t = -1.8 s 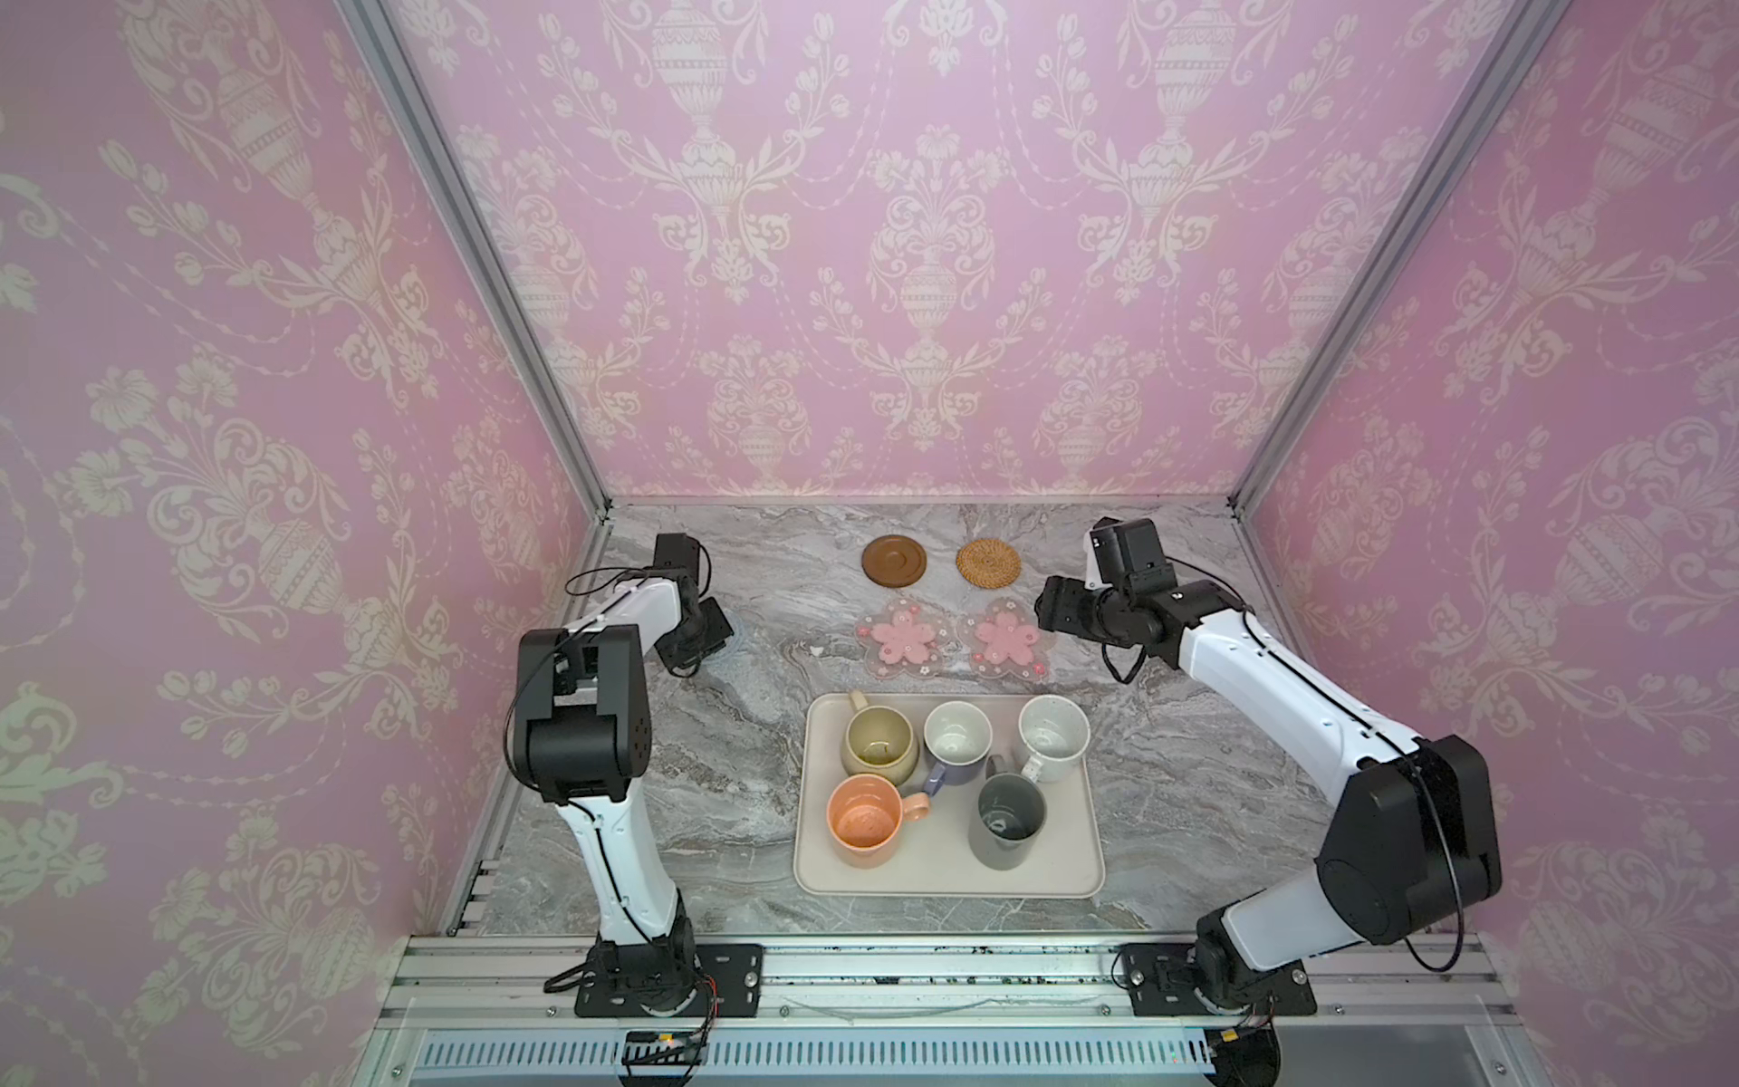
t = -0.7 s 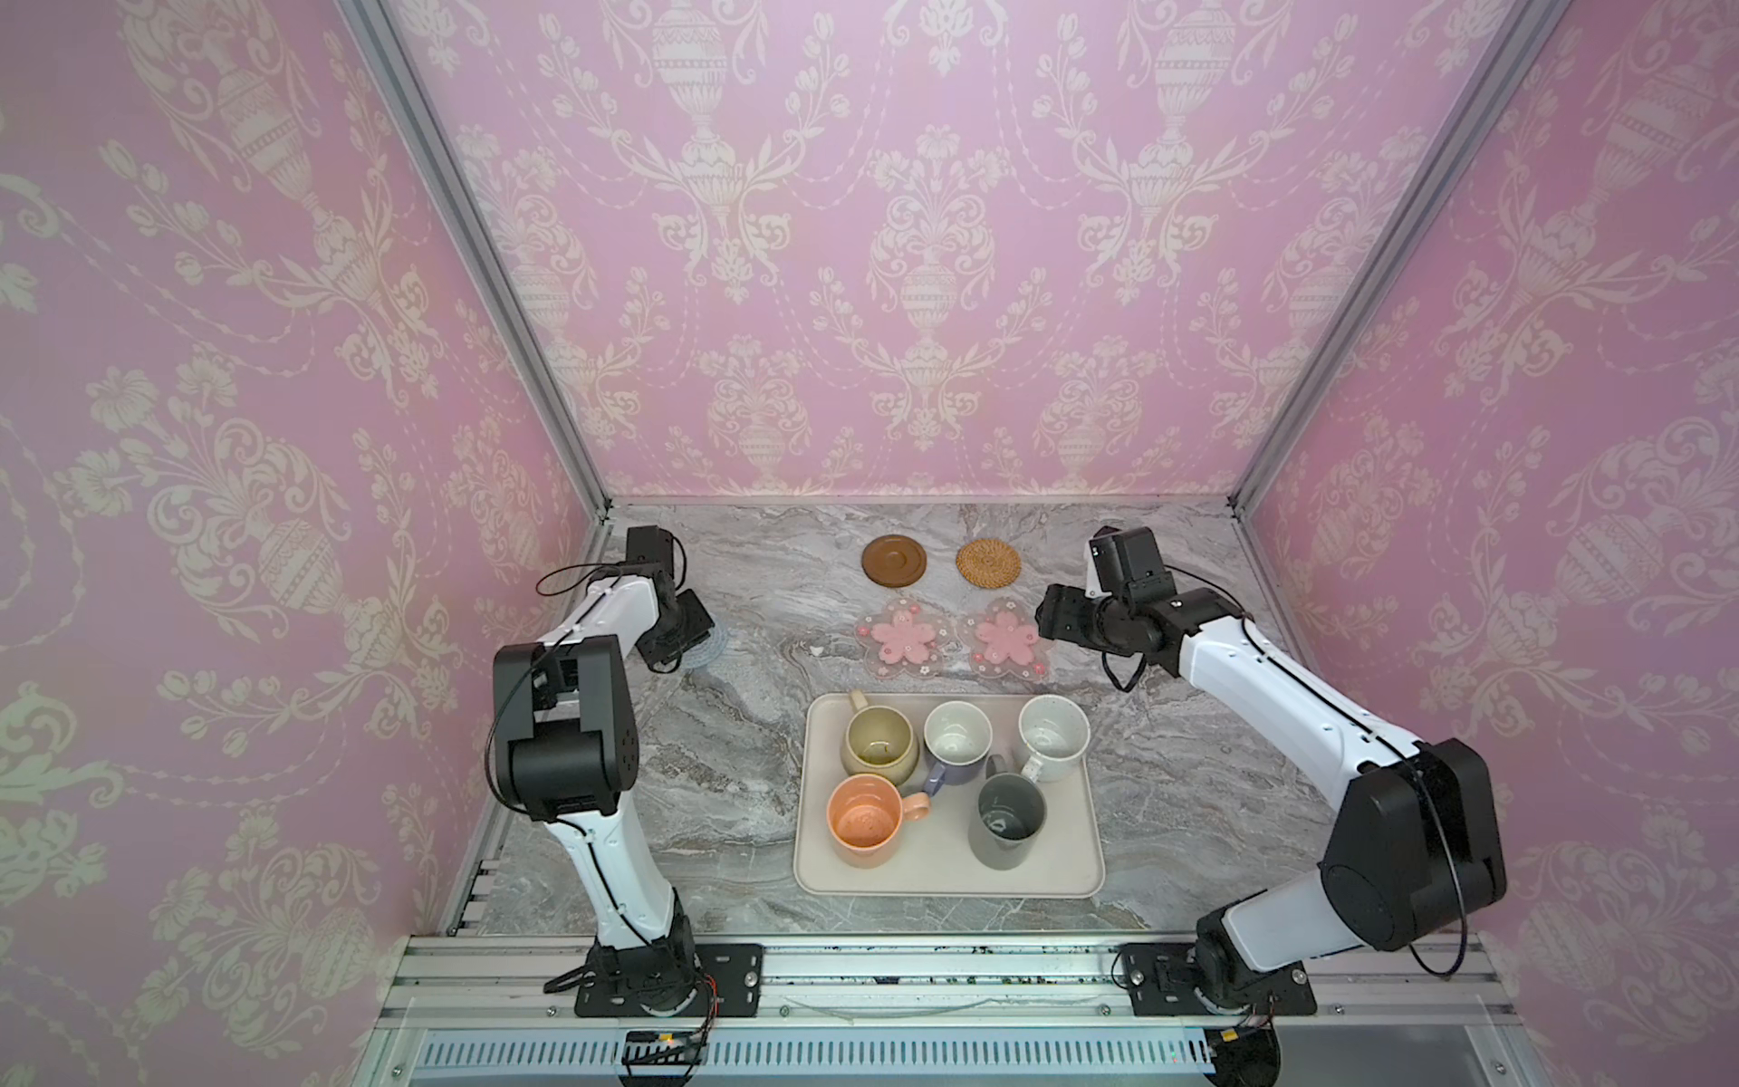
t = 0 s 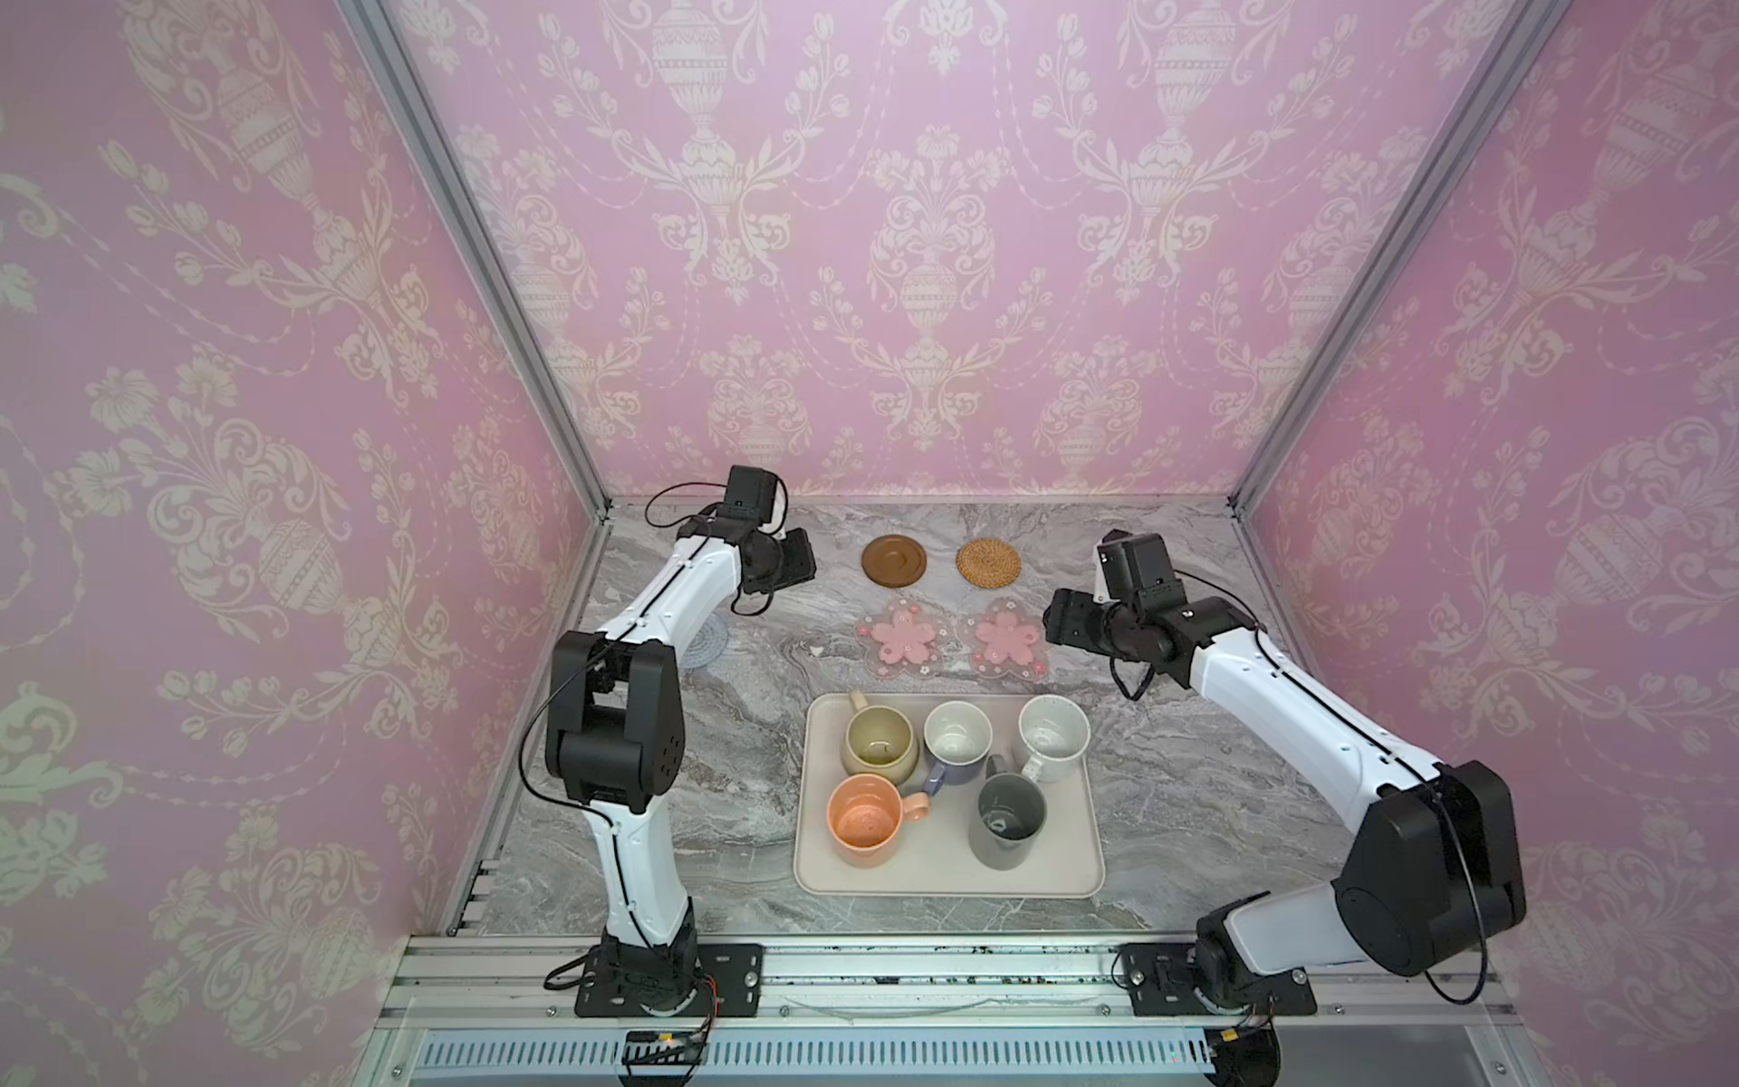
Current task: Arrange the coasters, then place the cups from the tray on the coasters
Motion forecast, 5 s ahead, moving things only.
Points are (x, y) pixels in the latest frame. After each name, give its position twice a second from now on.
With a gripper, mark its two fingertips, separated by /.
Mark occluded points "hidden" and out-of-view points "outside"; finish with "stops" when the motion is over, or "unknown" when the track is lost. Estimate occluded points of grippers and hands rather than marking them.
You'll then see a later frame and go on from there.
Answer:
dark brown round coaster: (894, 560) (894, 560) (894, 560) (890, 564) (885, 569) (843, 585) (790, 602) (766, 624) (771, 636) (783, 636) (795, 636)
robot's left gripper: (791, 573)/(813, 566) (854, 555)/(871, 549) (883, 562)/(898, 555) (883, 563)/(898, 555) (868, 573)/(884, 566) (812, 581)/(828, 573) (766, 612)/(785, 603) (769, 636)/(789, 628) (797, 641)/(816, 634) stops

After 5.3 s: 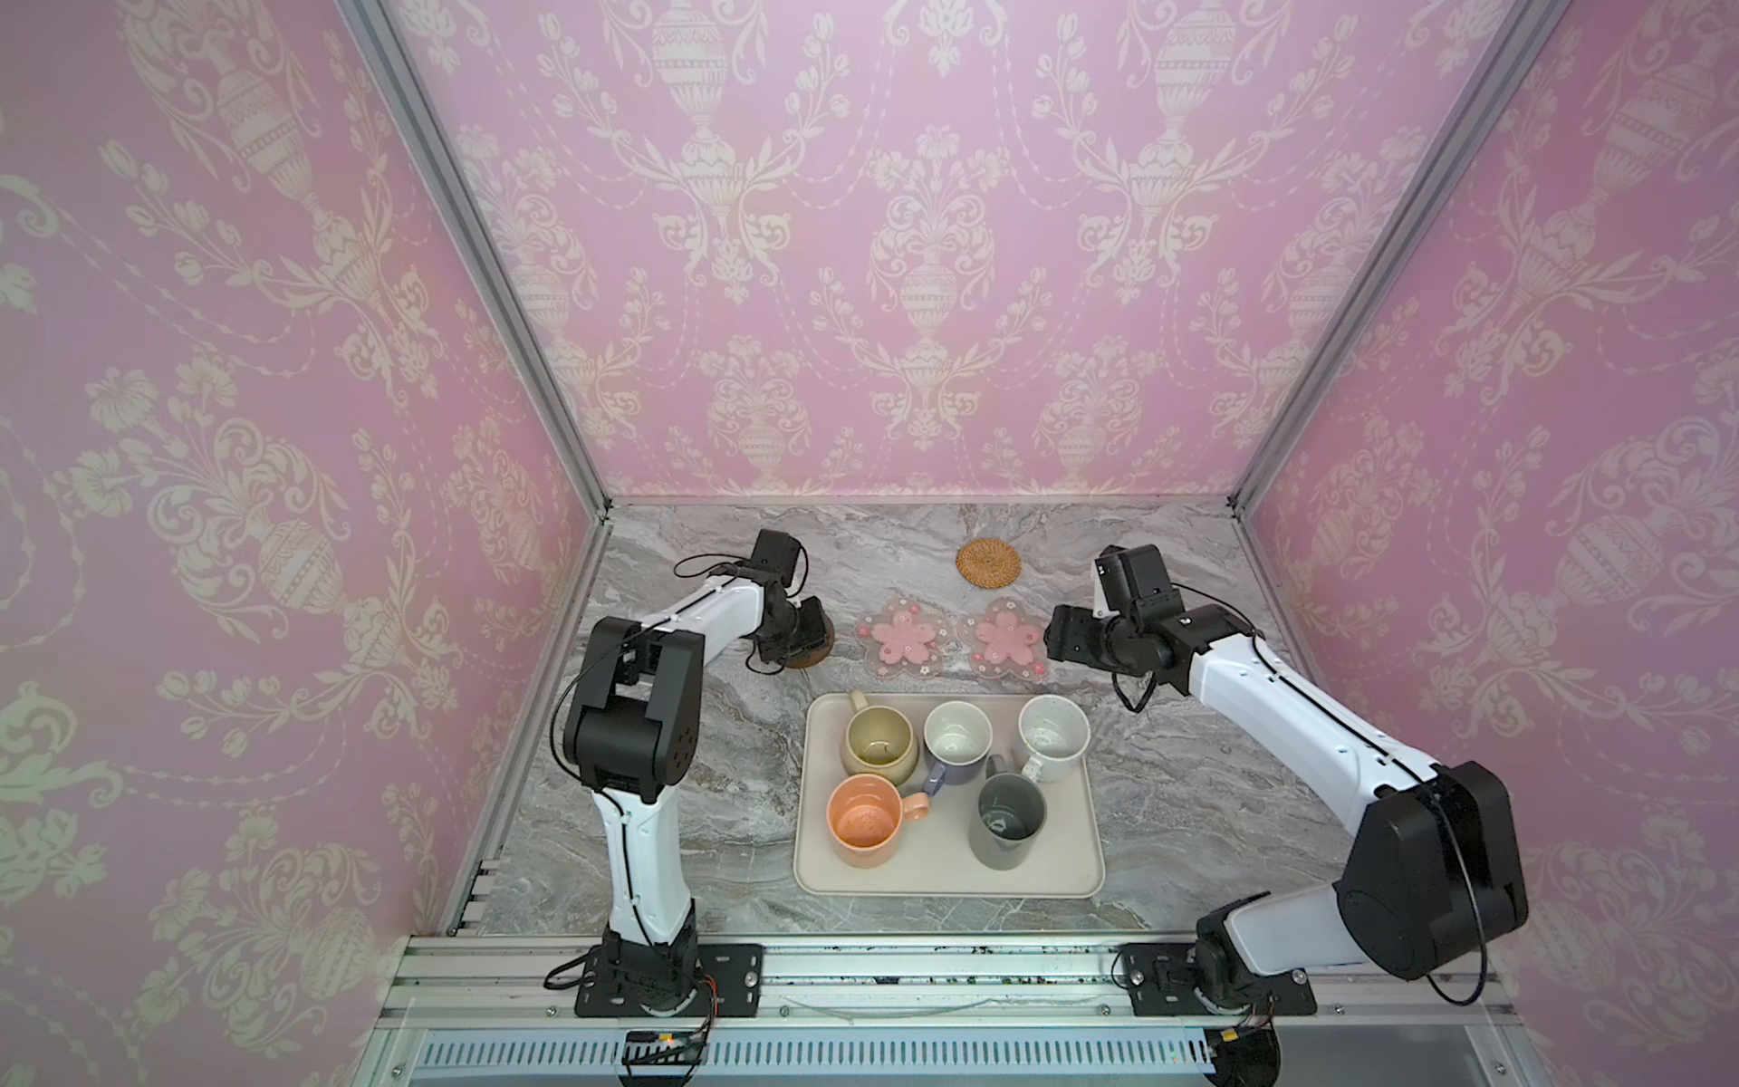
robot's left gripper: (808, 654)/(827, 645) (800, 656)/(820, 647) (794, 652)/(808, 646) (800, 642)/(809, 638) (795, 640)/(801, 637) (786, 639)/(794, 636) (793, 628)/(806, 623) (779, 595)/(795, 589) stops
robot's right gripper: (1046, 635)/(1096, 645) (1046, 636)/(1096, 646) (1046, 636)/(1096, 646) (1046, 636)/(1096, 646) (1046, 636)/(1096, 646) (1046, 636)/(1096, 646) (1042, 633)/(1092, 643) (1018, 589)/(1051, 594) (992, 566)/(1005, 568) stops

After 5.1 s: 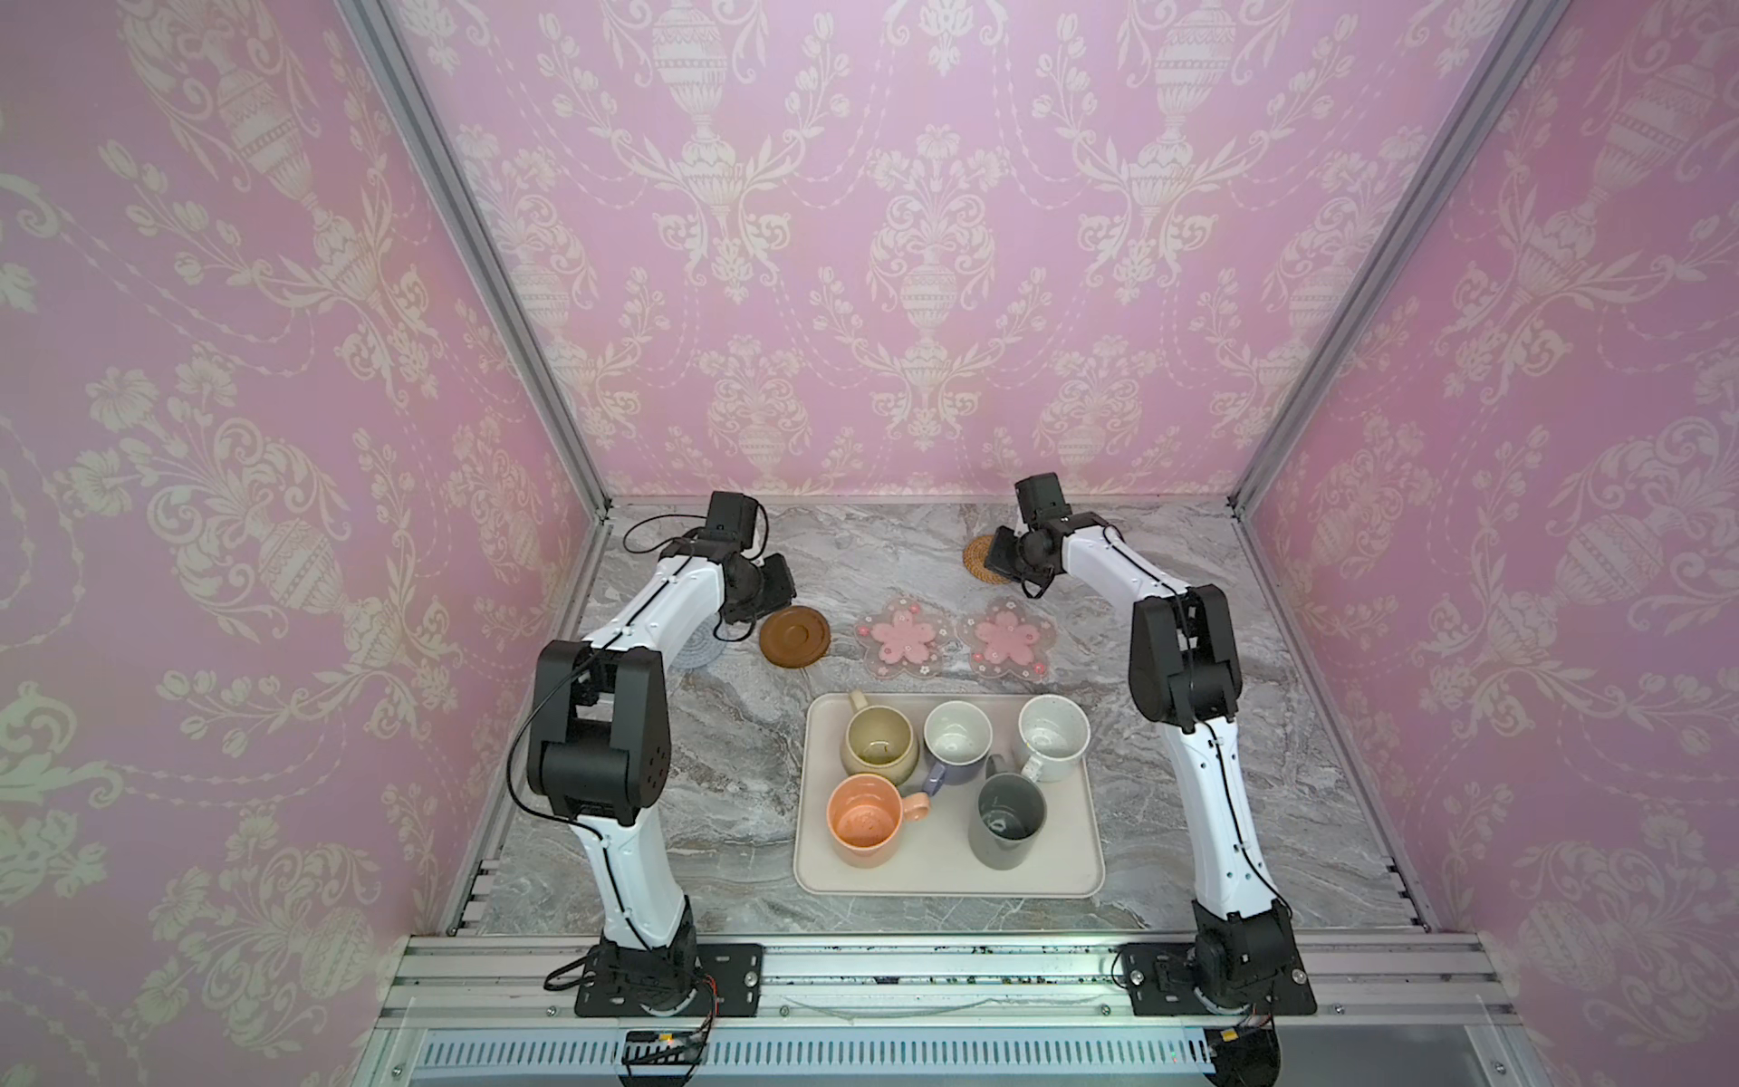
tan woven round coaster: (995, 560) (1051, 579) (1080, 599) (1083, 605) (1084, 606) (1084, 608) (1093, 614) (1103, 620) (1111, 628) (1119, 636) (1128, 644)
robot's right gripper: (998, 565)/(998, 565) (1060, 580)/(1060, 580) (1091, 613)/(1091, 614) (1102, 626)/(1103, 626) (1093, 601)/(1102, 606) (1072, 590)/(1080, 596) (1076, 598)/(1080, 602) (1095, 610)/(1099, 612) (1110, 628)/(1113, 630) stops

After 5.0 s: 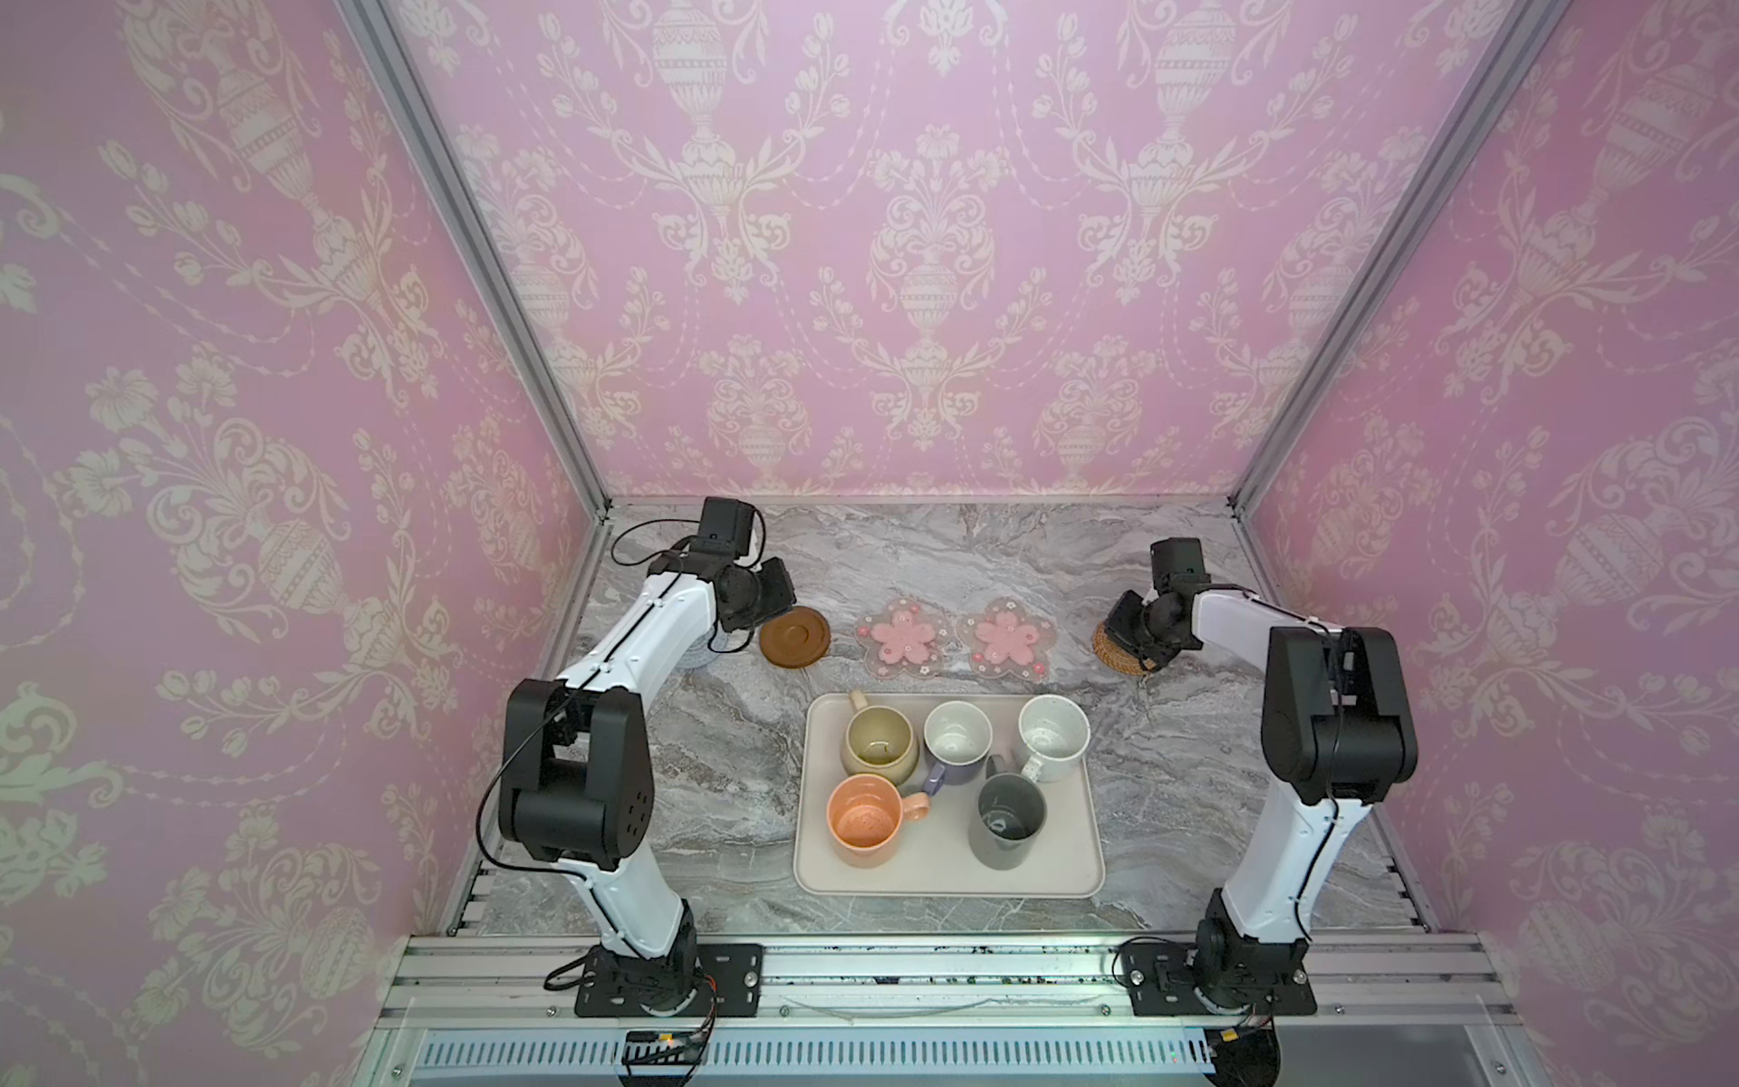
robot's left gripper: (776, 606)/(792, 599) (780, 608)/(795, 601) (780, 609)/(795, 602) (780, 609)/(796, 602) (779, 617)/(799, 609) (769, 638)/(796, 633) (757, 666)/(786, 661) (759, 710)/(789, 706) (778, 713)/(807, 709) (819, 689)/(846, 686) (831, 686)/(857, 683)
robot's right gripper: (1110, 634)/(1117, 639) (1107, 635)/(1112, 639) (1094, 633)/(1098, 637) (1091, 626)/(1097, 631) (1103, 590)/(1120, 600) (1119, 621)/(1147, 631) (1143, 652)/(1175, 661) (1139, 699)/(1171, 705) (1124, 686)/(1156, 693) stops

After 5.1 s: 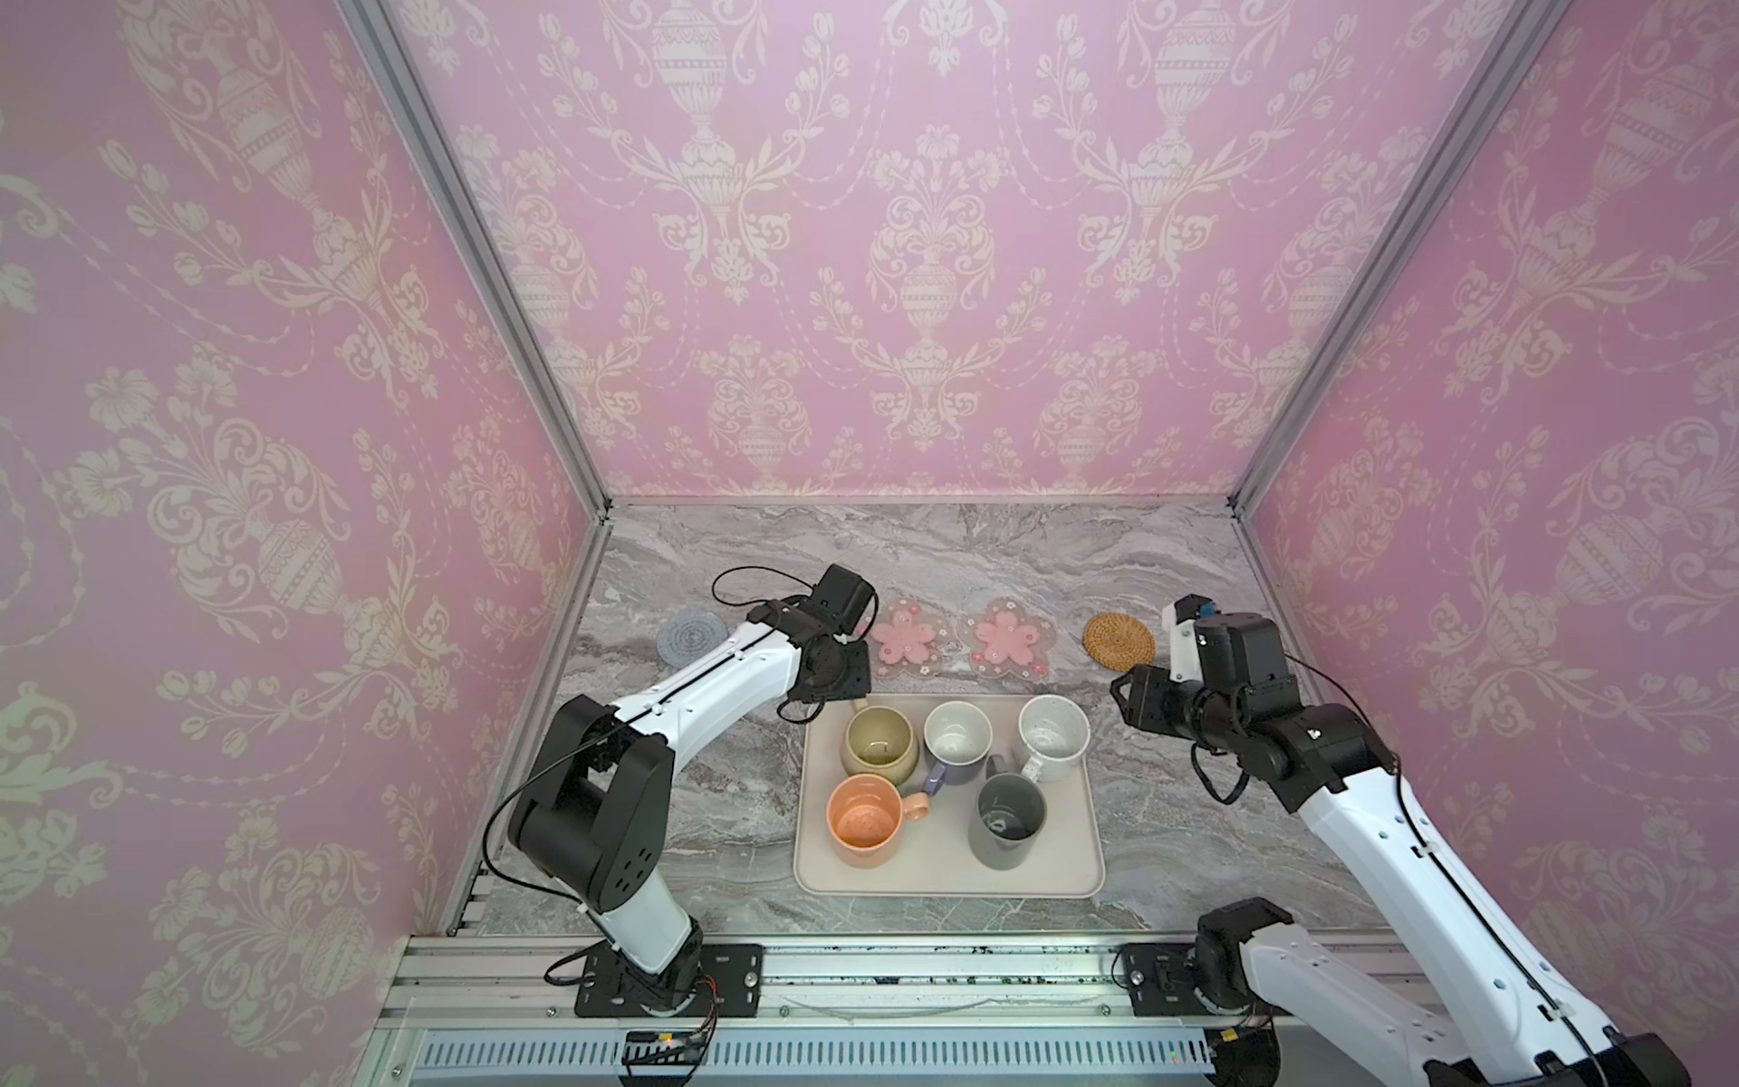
robot's left gripper: (831, 687)/(858, 684) (831, 688)/(857, 685) (820, 696)/(847, 695) (819, 693)/(847, 691) (834, 690)/(860, 688) (825, 702)/(852, 701) (809, 720)/(838, 719) (804, 742)/(833, 742) (796, 753)/(827, 754) (810, 762)/(842, 767) (815, 767)/(846, 775)
robot's right gripper: (1112, 686)/(1144, 692) (1106, 686)/(1139, 692) (1097, 683)/(1129, 689) (1095, 684)/(1127, 690) (1093, 685)/(1125, 690) (1086, 688)/(1119, 693) (1076, 692)/(1109, 696) stops

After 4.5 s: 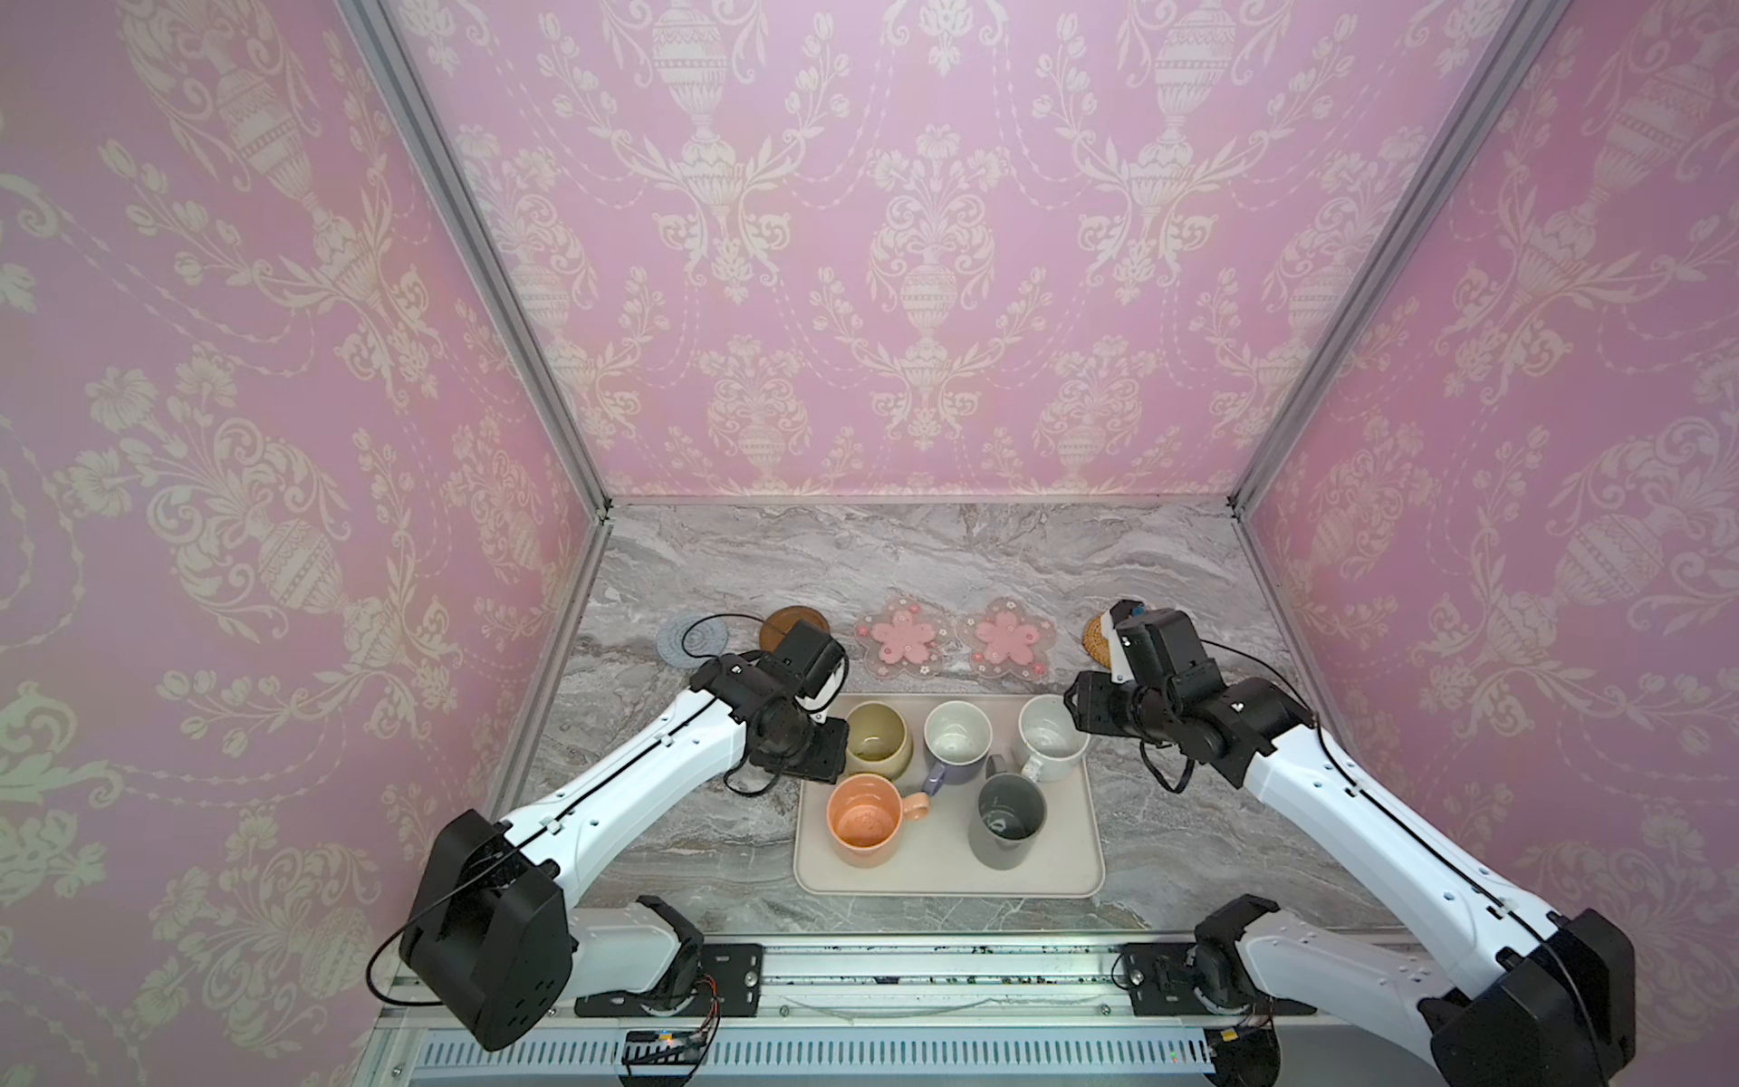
robot's left gripper: (812, 763)/(843, 769) (815, 767)/(846, 775) (823, 773)/(853, 782) (838, 770)/(863, 779) (848, 771)/(861, 775) (844, 766)/(856, 770) (839, 755)/(851, 759) (836, 752)/(848, 756) (831, 756)/(843, 760) stops

